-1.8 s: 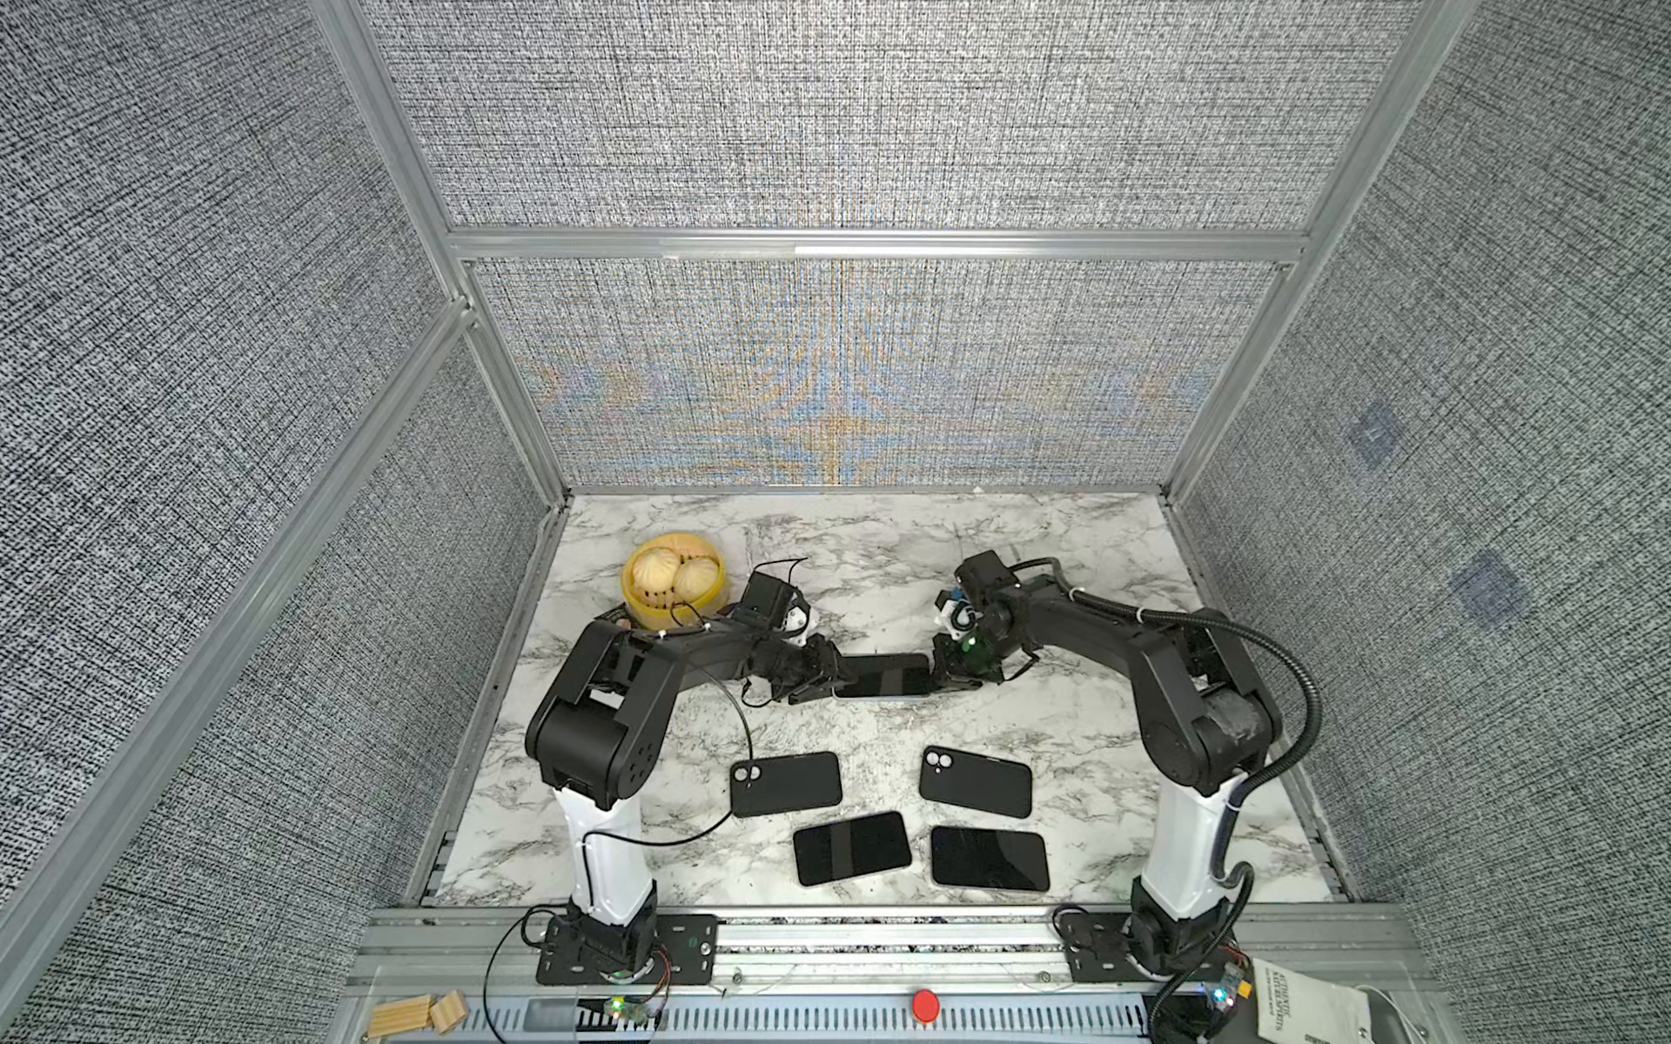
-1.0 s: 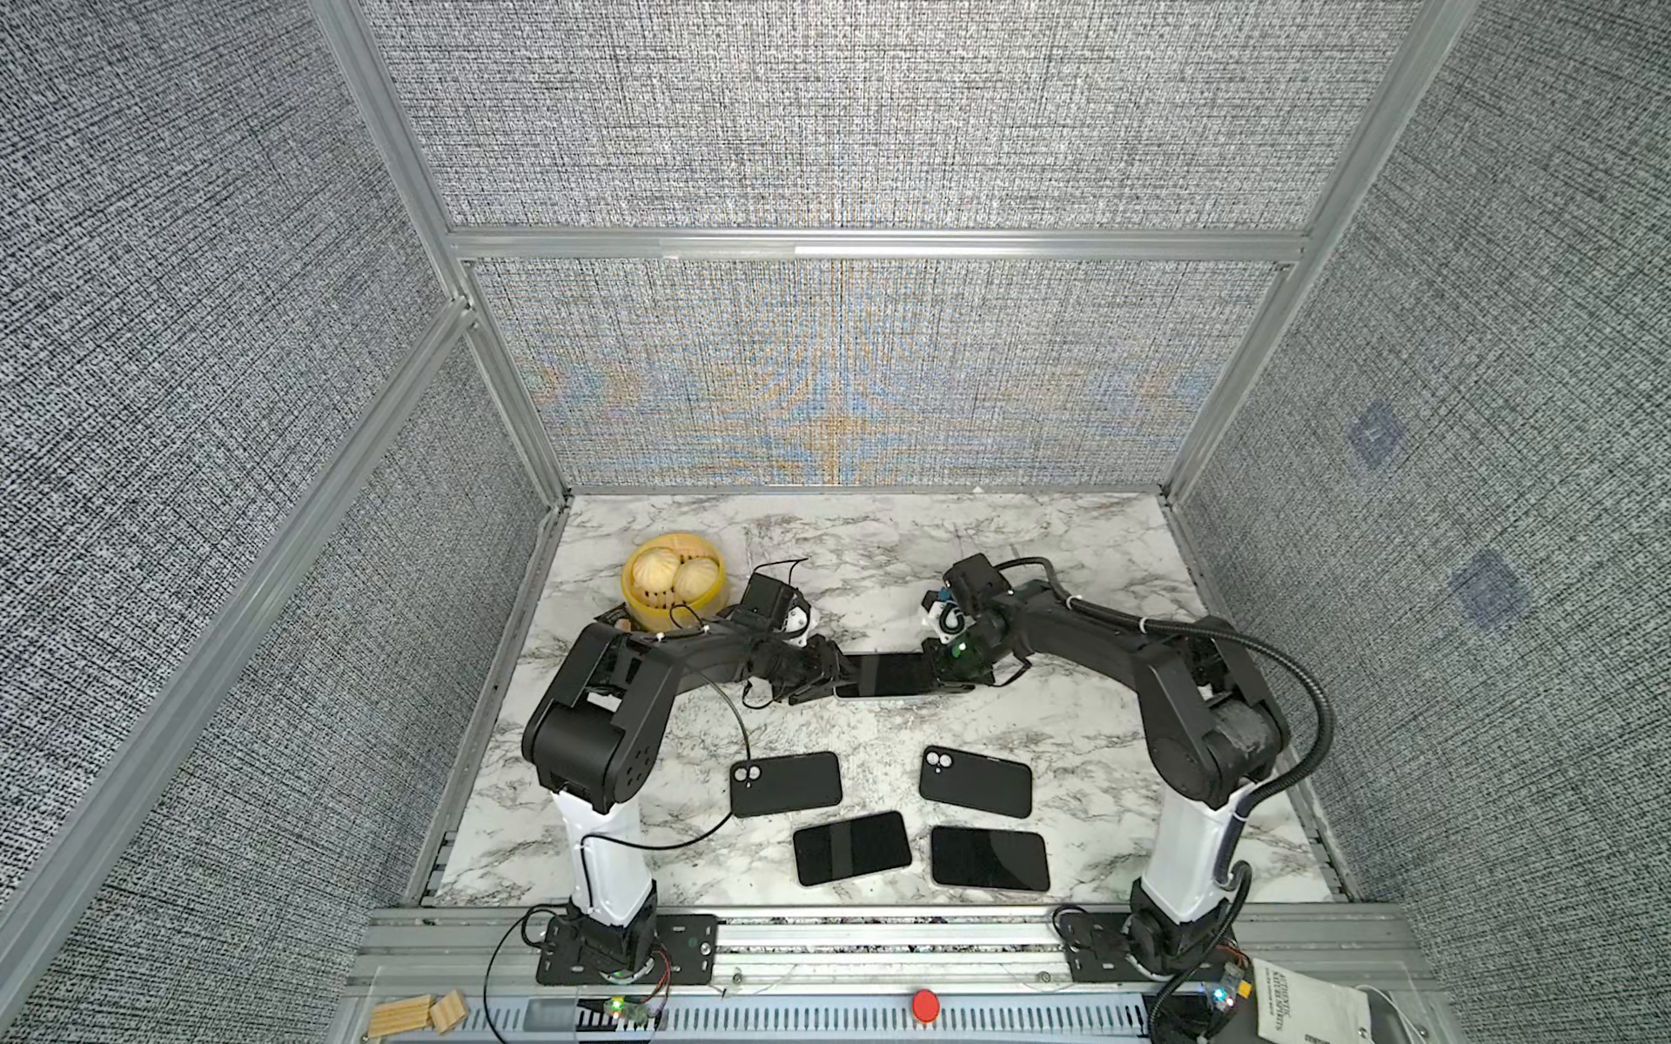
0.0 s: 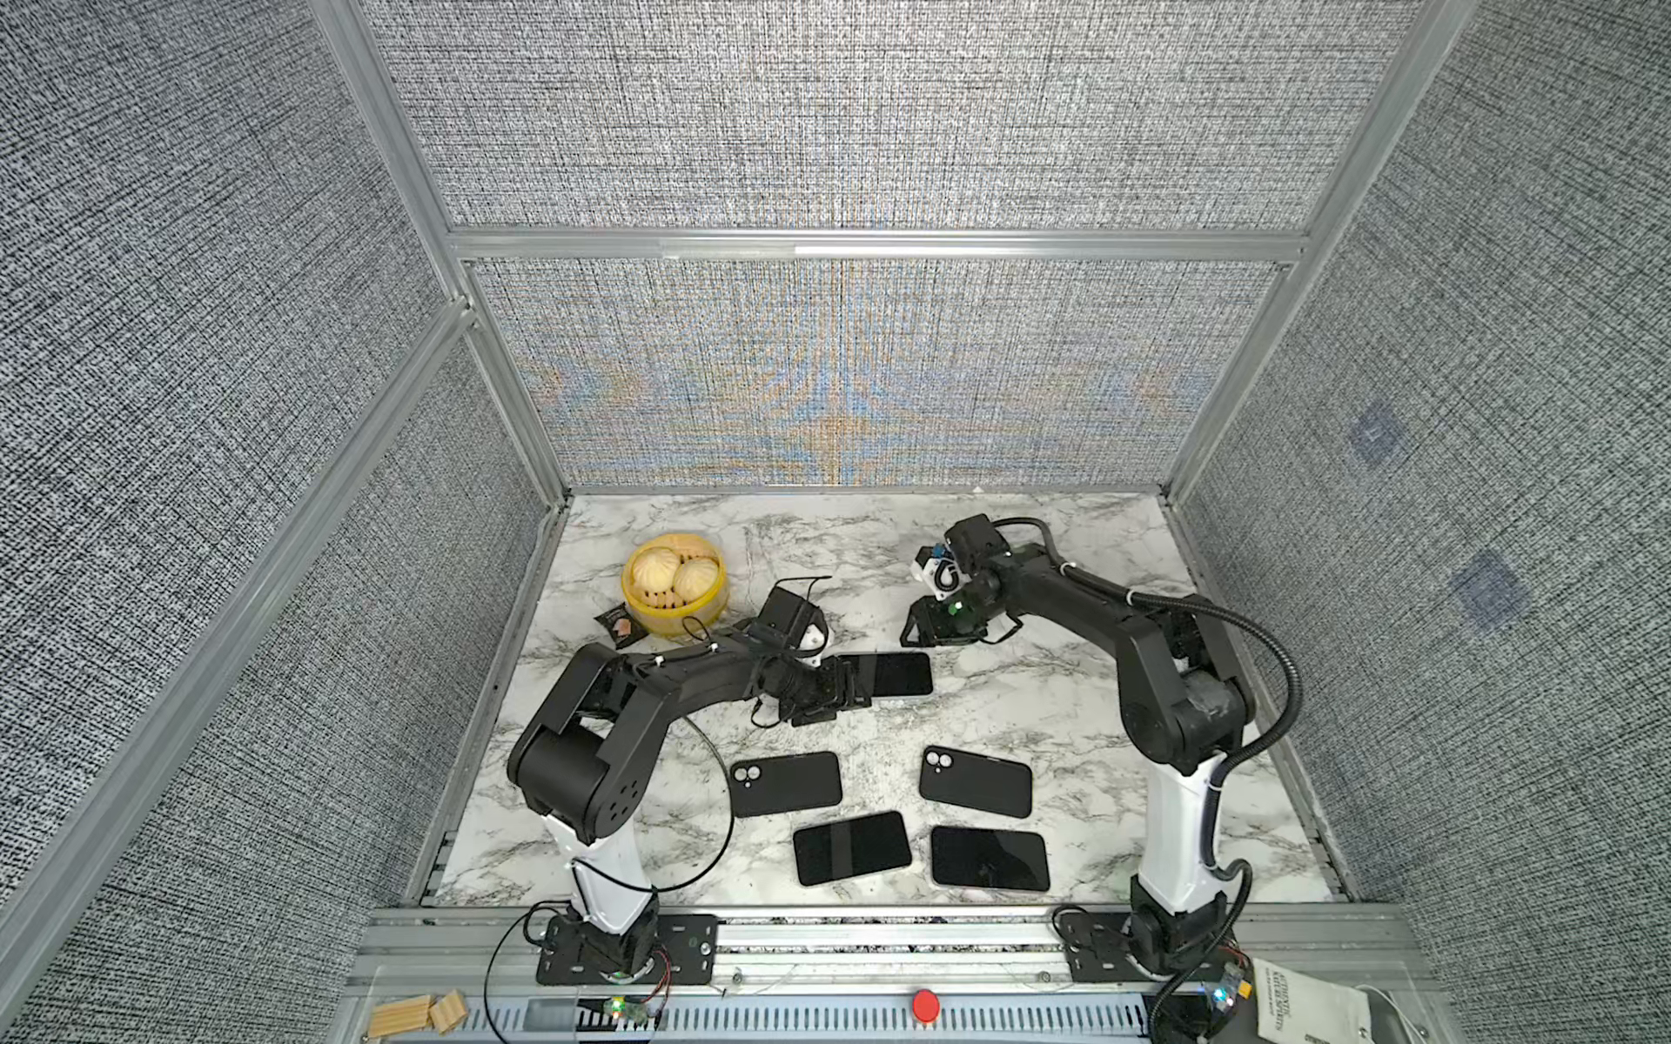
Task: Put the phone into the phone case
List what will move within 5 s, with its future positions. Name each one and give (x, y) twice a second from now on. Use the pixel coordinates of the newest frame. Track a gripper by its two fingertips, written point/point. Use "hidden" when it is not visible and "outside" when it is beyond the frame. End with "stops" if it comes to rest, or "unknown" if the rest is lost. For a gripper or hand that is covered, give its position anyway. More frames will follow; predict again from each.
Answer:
robot's left gripper: (839, 713)/(869, 702) (856, 698)/(884, 686) (854, 667)/(882, 656) (851, 658)/(878, 646) (845, 652)/(873, 640) (843, 657)/(870, 645) (840, 681)/(865, 666) (852, 691)/(876, 677) stops
robot's right gripper: (902, 642)/(927, 640) (905, 653)/(929, 652) (908, 669)/(930, 668) (905, 637)/(930, 636) (895, 648)/(916, 647) (899, 674)/(914, 674) (899, 679)/(909, 680) stops

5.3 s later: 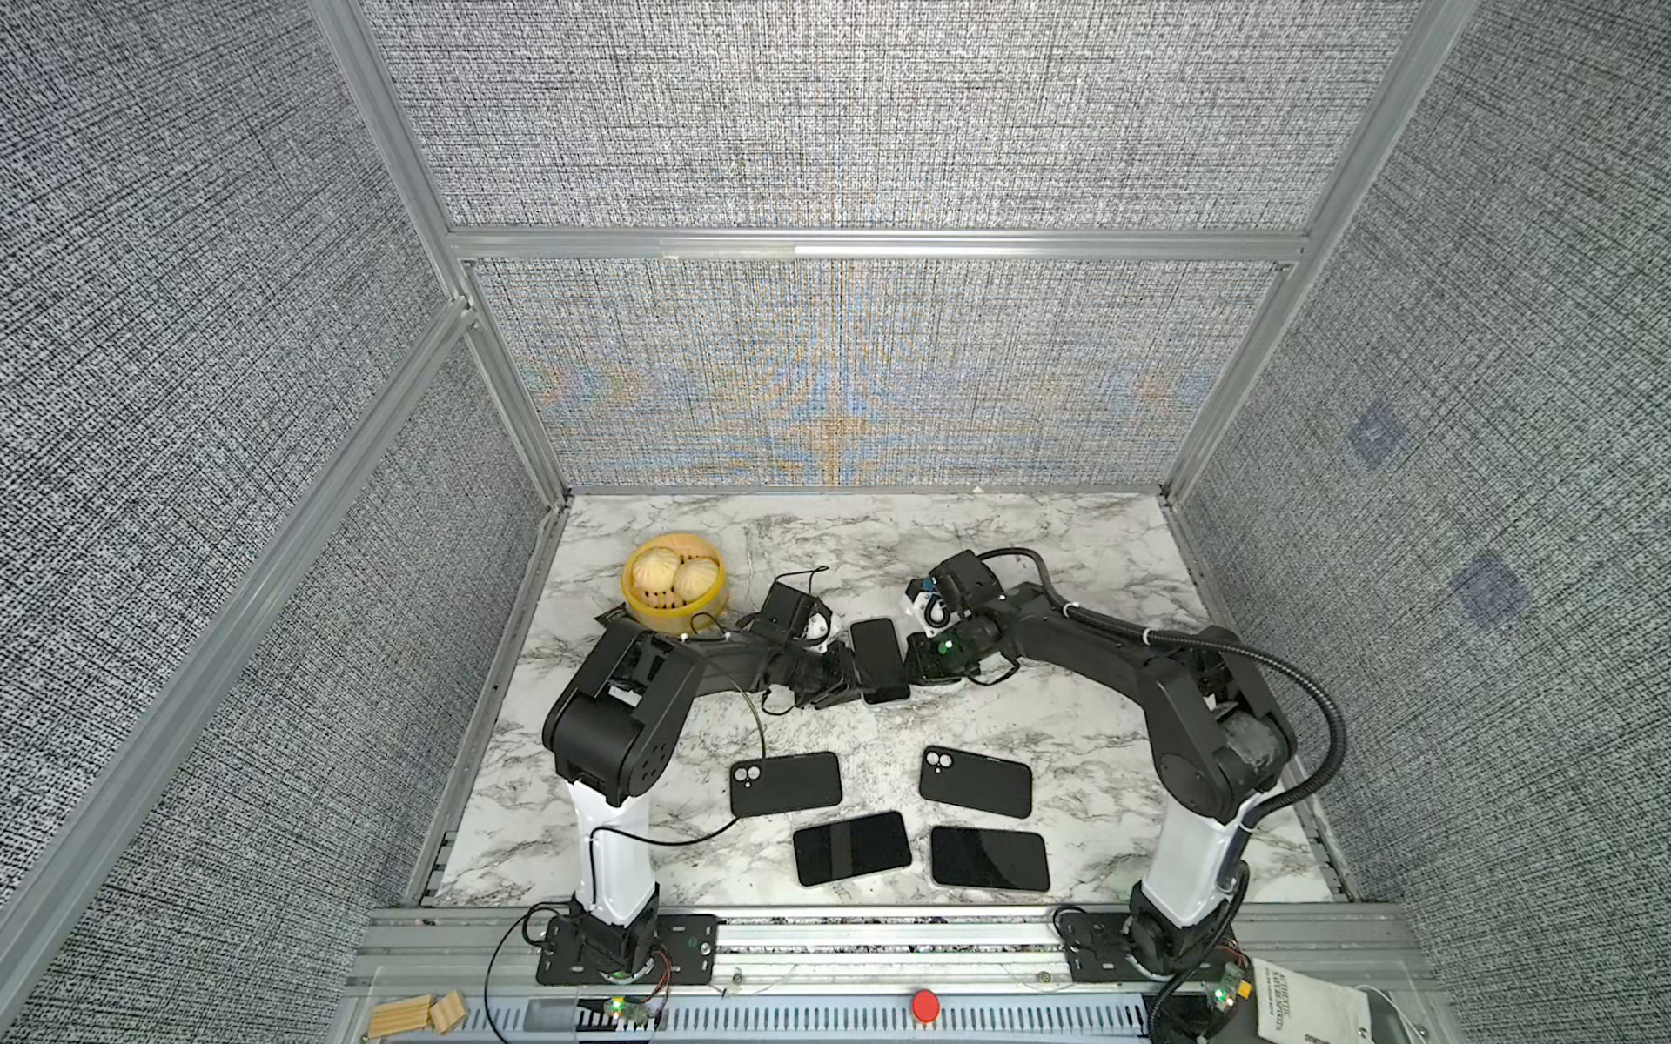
black phone in case: (880, 660) (880, 660) (880, 660) (880, 660) (880, 660) (880, 660) (882, 660) (895, 650) (932, 587) (935, 579) (937, 572)
robot's left gripper: (858, 695)/(875, 686) (856, 697)/(874, 687) (855, 696)/(874, 686) (819, 681)/(851, 669) (773, 703)/(827, 687) (766, 713)/(821, 698) (765, 716)/(820, 701) (767, 710)/(822, 694) (778, 687)/(831, 672) (787, 672)/(838, 656) (789, 671)/(839, 654)
robot's right gripper: (902, 677)/(910, 677) (905, 691)/(915, 690) (907, 694)/(914, 693) (894, 665)/(928, 659) (860, 663)/(916, 650) (854, 668)/(909, 654) (862, 672)/(907, 660) (879, 656)/(922, 646) (913, 591)/(956, 586) (920, 575)/(960, 572) (919, 576)/(962, 574)

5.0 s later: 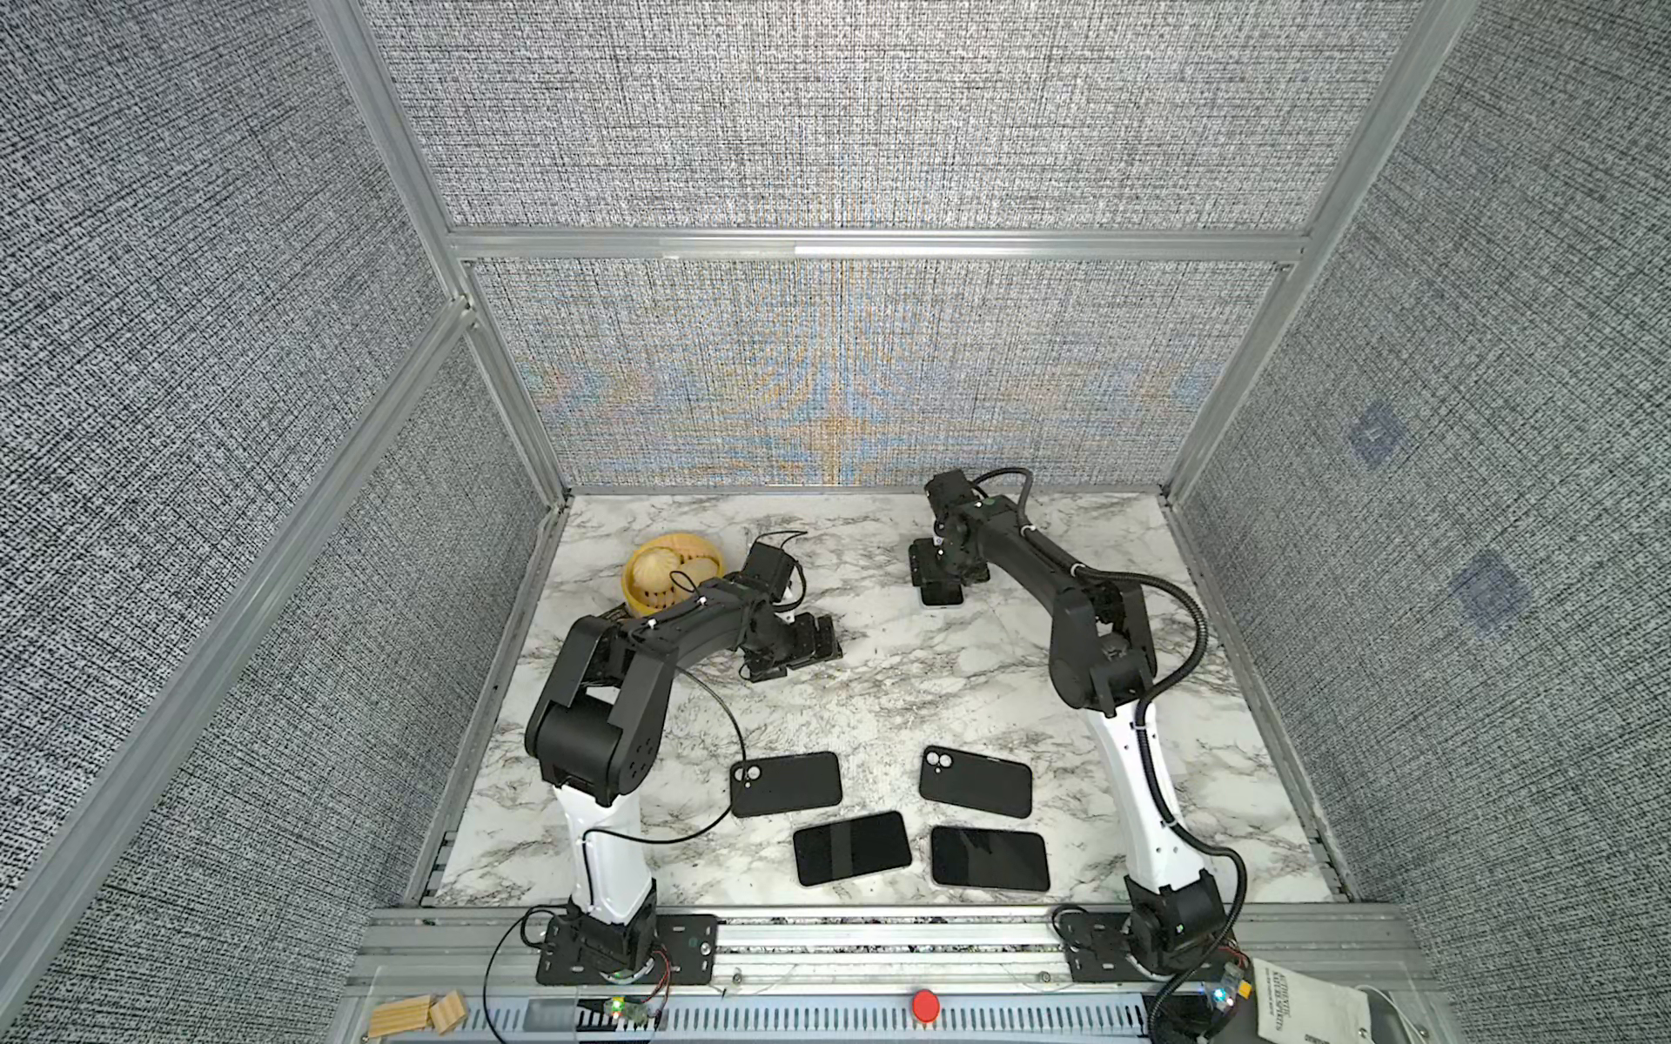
black phone case: (786, 783) (786, 783) (786, 783) (786, 783) (786, 783) (786, 783) (786, 783) (786, 783) (786, 780) (800, 744) (814, 707)
robot's left gripper: (789, 671)/(839, 654) (787, 673)/(837, 657) (773, 681)/(825, 664) (744, 717)/(796, 693) (718, 742)/(766, 708) (701, 748)/(744, 708) (698, 748)/(735, 705) (701, 740)/(737, 698) (703, 736)/(738, 695) stops
robot's right gripper: (919, 576)/(962, 574) (916, 569)/(962, 567) (911, 593)/(956, 586) (850, 677)/(883, 651) (794, 749)/(806, 707) (781, 753)/(785, 727) (784, 763)/(787, 735) (782, 768)/(783, 740) (788, 755)/(790, 746) (796, 735)/(797, 734) (831, 673)/(831, 673)

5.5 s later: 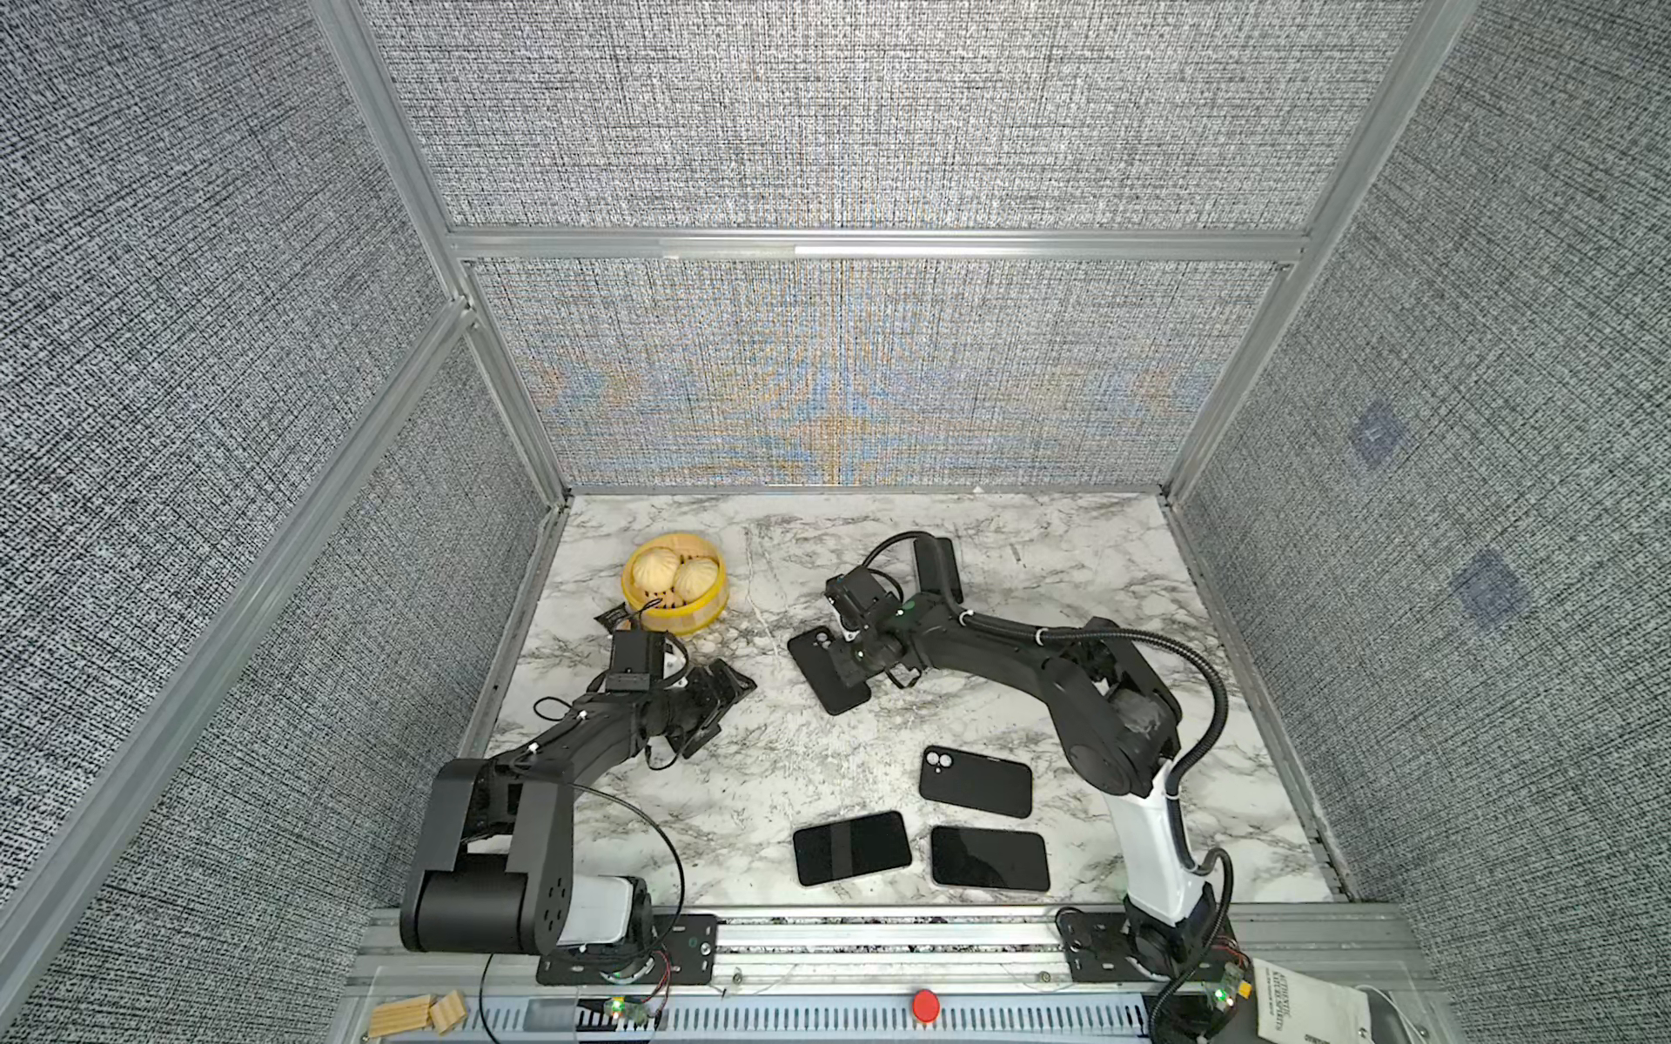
robot's left gripper: (721, 725)/(753, 686) (736, 716)/(766, 678) (735, 729)/(769, 692) (735, 752)/(772, 716) (745, 751)/(781, 716) (748, 750)/(784, 715) (752, 747)/(787, 713) (759, 741)/(793, 707) stops
robot's right gripper: (851, 659)/(852, 659) (842, 672)/(861, 664) (854, 689)/(881, 663) (866, 838)/(861, 773) (864, 876)/(854, 809) (865, 883)/(853, 813) (860, 872)/(849, 806) (872, 872)/(860, 799) (864, 861)/(854, 798) (871, 849)/(866, 794) (866, 862)/(857, 791)

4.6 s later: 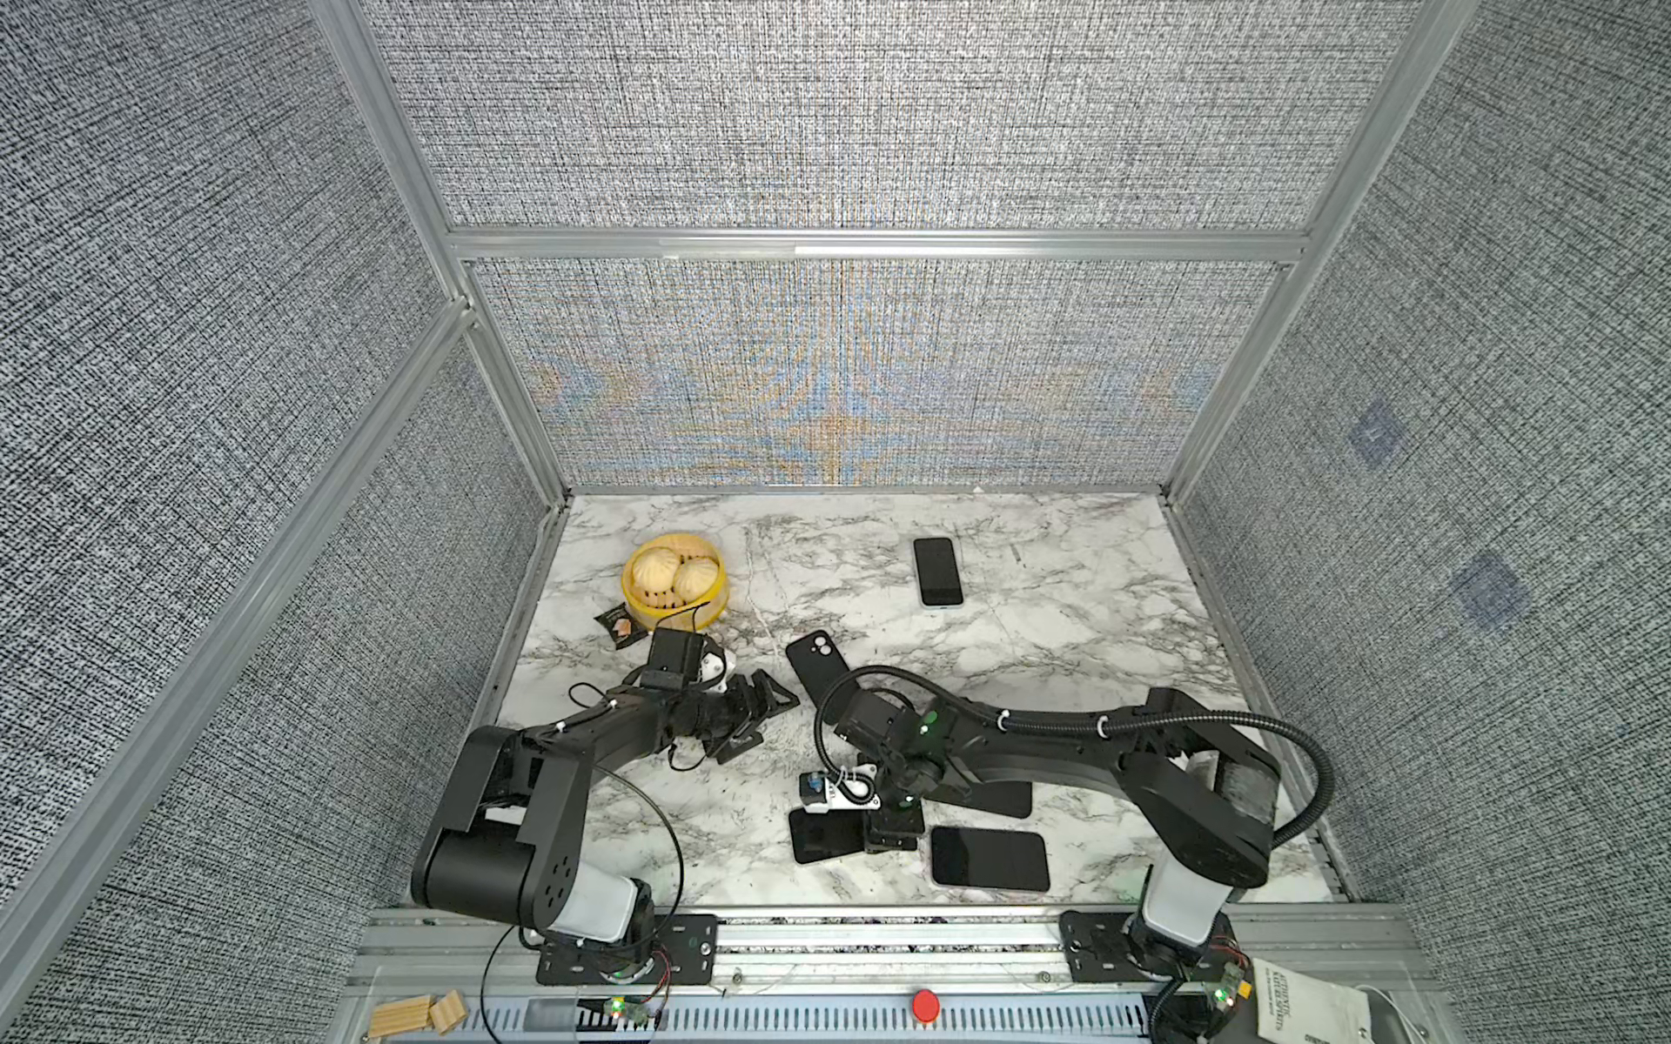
black smartphone: (846, 827) (846, 827) (847, 823) (850, 811) (841, 785) stops
robot's left gripper: (762, 738)/(795, 704) (764, 738)/(797, 705) (767, 738)/(799, 705) (768, 735)/(800, 704) (779, 755)/(804, 725) (760, 765)/(792, 731) (767, 767)/(797, 733) (772, 764)/(800, 730) (758, 759)/(786, 724) (732, 756)/(761, 718) (734, 759)/(762, 720)
robot's right gripper: (870, 849)/(866, 795) (863, 859)/(853, 788) (873, 842)/(865, 787) (872, 835)/(871, 786) (857, 810)/(863, 764) (863, 805)/(874, 760) (858, 812)/(871, 750) stops

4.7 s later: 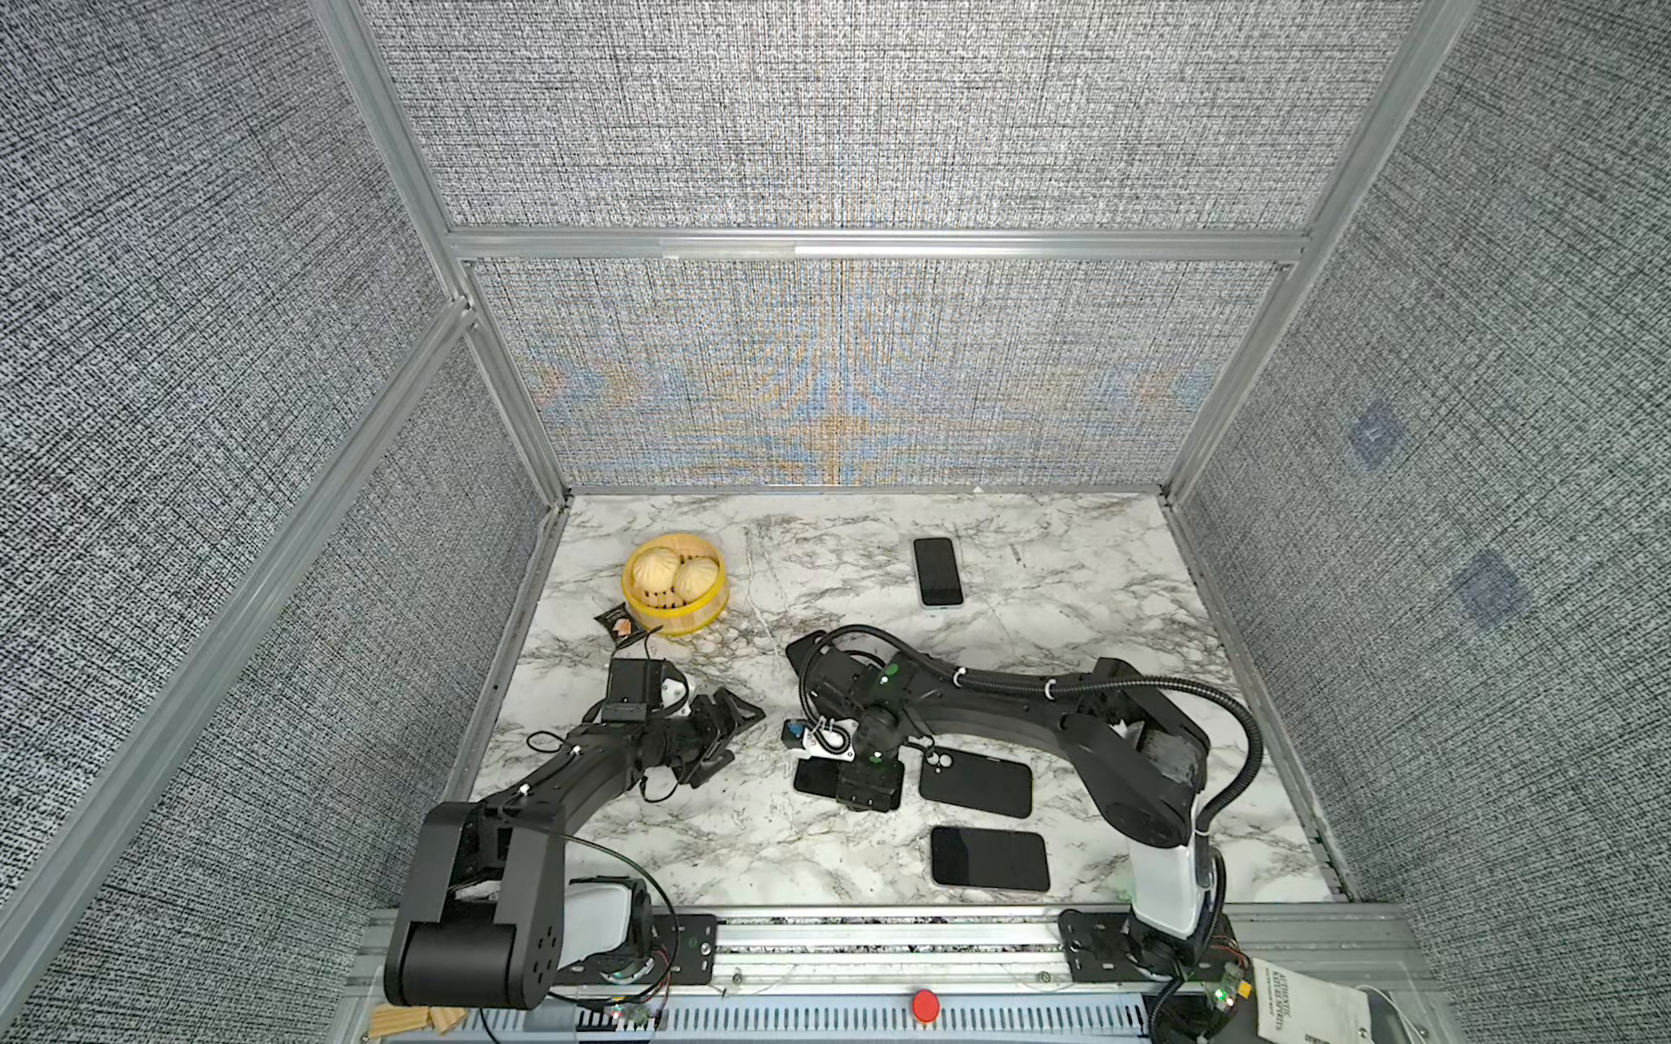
black smartphone: (849, 775) (849, 775) (849, 771) (856, 766) (854, 761) (848, 757) (846, 752) (845, 747) (843, 742) (845, 724) (852, 698)
robot's left gripper: (731, 758)/(759, 720) (737, 756)/(764, 718) (757, 750)/(778, 717) (787, 764)/(804, 738) (800, 770)/(811, 754) (804, 753)/(810, 745) (805, 747)/(808, 744) (806, 737)/(808, 735) (806, 733)/(808, 731) (808, 718)/(809, 716) (816, 686)/(818, 684)
robot's right gripper: (855, 808)/(862, 748) (855, 800)/(863, 748) (852, 793)/(862, 749) (861, 790)/(874, 748) (850, 781)/(864, 739) (846, 780)/(860, 738) (843, 778)/(858, 736) (849, 766)/(868, 714) (877, 714)/(918, 664) (923, 667)/(977, 630) (925, 670)/(981, 649)

